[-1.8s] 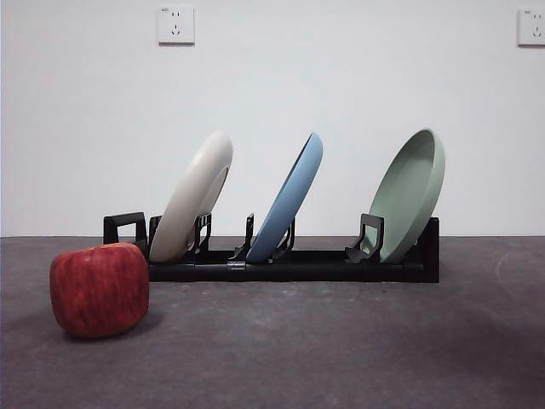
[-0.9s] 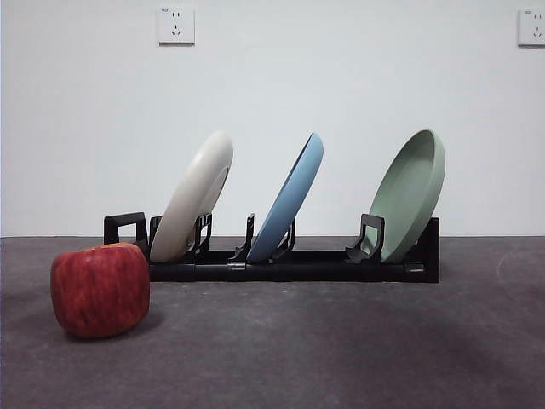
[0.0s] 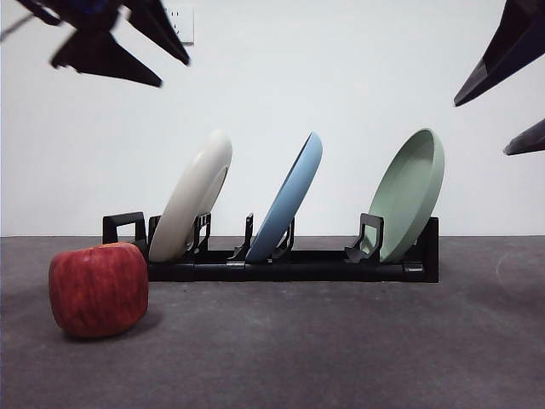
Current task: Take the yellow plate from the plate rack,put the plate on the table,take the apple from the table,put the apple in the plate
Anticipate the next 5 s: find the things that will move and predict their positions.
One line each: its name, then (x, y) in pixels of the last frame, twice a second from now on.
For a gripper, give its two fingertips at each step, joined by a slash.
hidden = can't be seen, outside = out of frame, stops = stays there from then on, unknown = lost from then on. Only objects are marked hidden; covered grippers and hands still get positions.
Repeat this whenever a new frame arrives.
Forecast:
pale cream plate: (192, 197) (189, 197) (184, 172) (172, 77) (260, 162) (320, 266) (332, 314) stops
left gripper: (189, 63)/(161, 84) (207, 109)/(192, 121) (218, 117)/(214, 121) outside (376, 178)/(358, 166) (392, 276)/(369, 254) (415, 354)/(369, 315) (394, 182)/(334, 167) (234, 42)/(184, 44) outside outside
right gripper: (455, 105)/(504, 153) (459, 112)/(511, 158) (463, 115)/(515, 160) (455, 73)/(506, 116) outside outside outside outside outside outside outside

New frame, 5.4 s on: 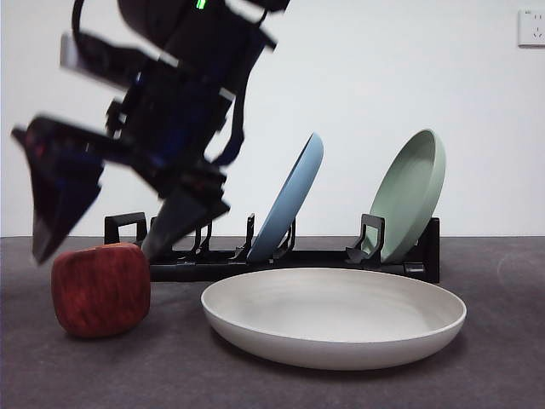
red apple: (100, 290) (114, 274) (263, 172) (309, 234) (317, 279) (318, 283) stops
right gripper: (38, 263)/(144, 257) (68, 298)/(154, 270) (224, 193)/(298, 175) (270, 258)/(343, 236) (277, 304)/(353, 278) (279, 307)/(355, 281) (272, 293)/(360, 272) (270, 181)/(347, 187) (329, 26)/(389, 58) (434, 0)/(463, 99) (478, 0)/(495, 133)

